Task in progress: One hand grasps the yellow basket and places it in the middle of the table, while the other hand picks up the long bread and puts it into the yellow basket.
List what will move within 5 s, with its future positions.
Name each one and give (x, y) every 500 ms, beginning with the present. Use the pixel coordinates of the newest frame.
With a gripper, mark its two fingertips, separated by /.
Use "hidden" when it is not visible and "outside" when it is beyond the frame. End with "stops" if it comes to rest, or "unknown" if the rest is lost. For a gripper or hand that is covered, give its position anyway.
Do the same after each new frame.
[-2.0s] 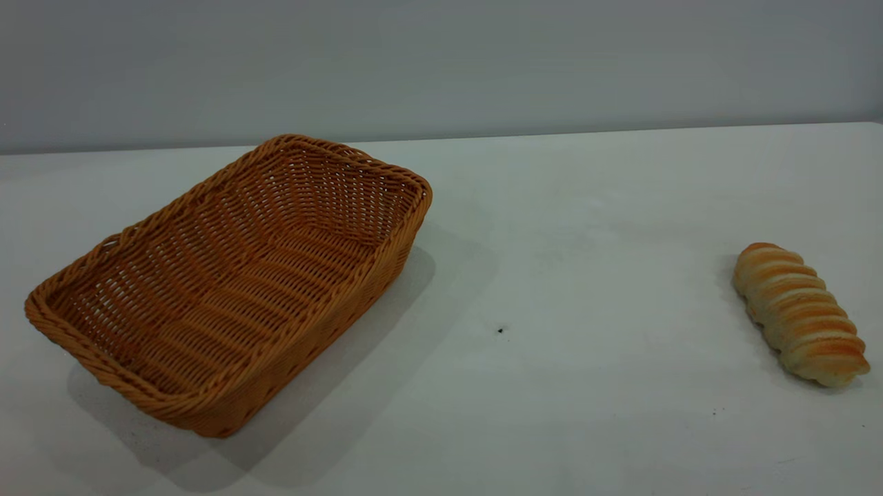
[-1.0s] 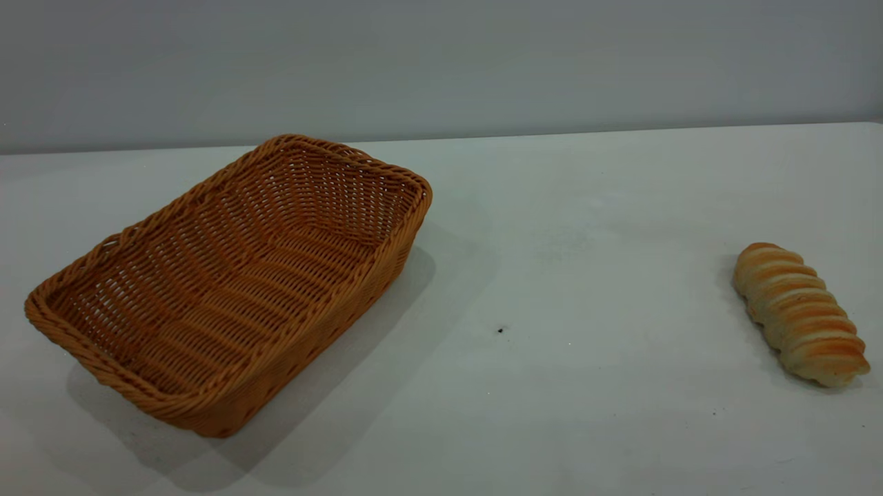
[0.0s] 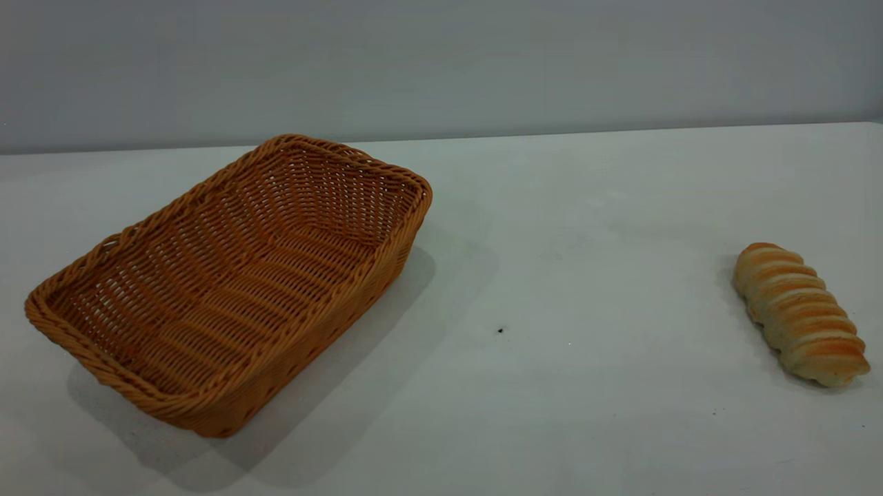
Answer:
yellow-brown wicker basket: (230, 284) (230, 284) (230, 284) (230, 284) (230, 284) (230, 284) (230, 284) (276, 262) (327, 237) (366, 238) (386, 284)
robot's left gripper: outside outside outside outside outside/(46, 298) (18, 355)/(89, 324) (52, 381)/(118, 350) (88, 381)/(124, 362) (113, 322)/(125, 316) (230, 241)/(240, 236) (246, 319)/(256, 316)

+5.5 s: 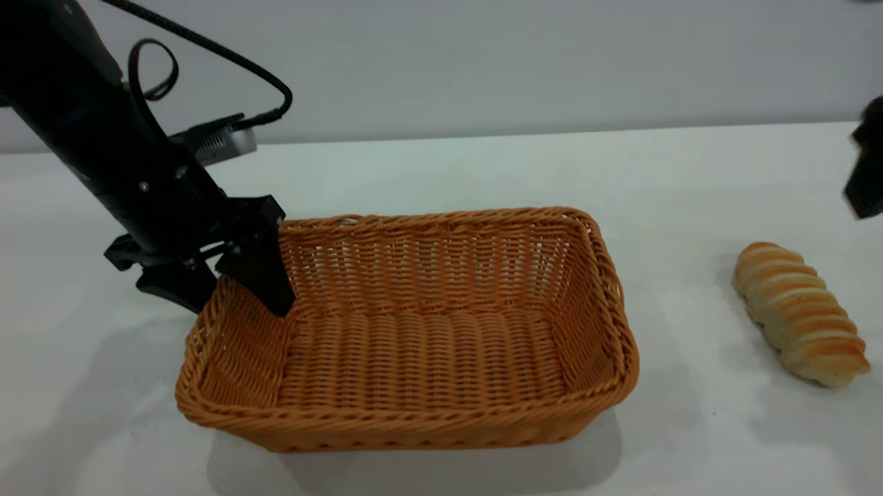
long ridged bread: (800, 314) (800, 314) (800, 314) (802, 315) (814, 318) (813, 199) (625, 180) (493, 264) (483, 316) (493, 328) (497, 332)
robot's left gripper: (228, 318)/(287, 308) (227, 260)/(279, 253) (202, 126)/(255, 117) outside outside outside outside outside outside outside outside
robot's right gripper: (857, 202)/outside (794, 256)/(869, 235) (790, 291)/(857, 274) (787, 319)/(845, 305) (826, 321)/(834, 318) (829, 197)/(838, 195) (607, 175)/(615, 171) (482, 266)/(488, 261) (455, 327)/(500, 289) (480, 258)/(516, 218) (622, 93)/(661, 65)

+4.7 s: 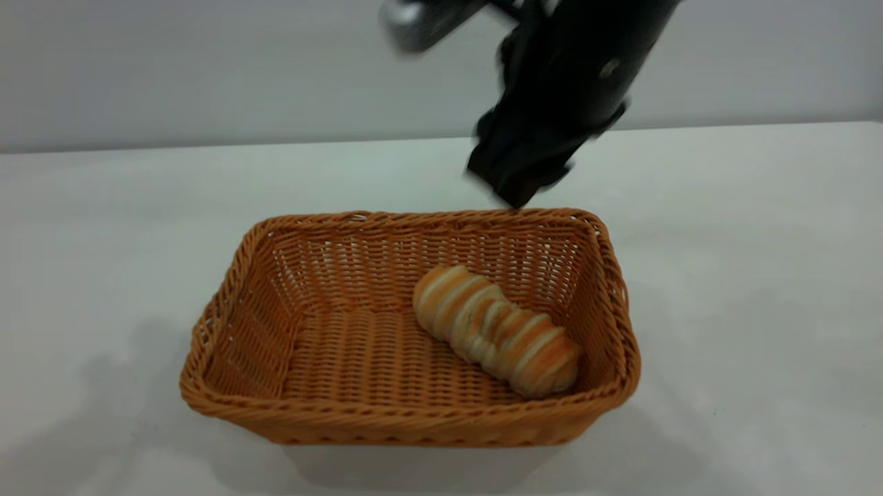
robot's right gripper: (508, 197)/(543, 161) (691, 40)/(735, 12) outside outside outside outside outside outside outside outside outside

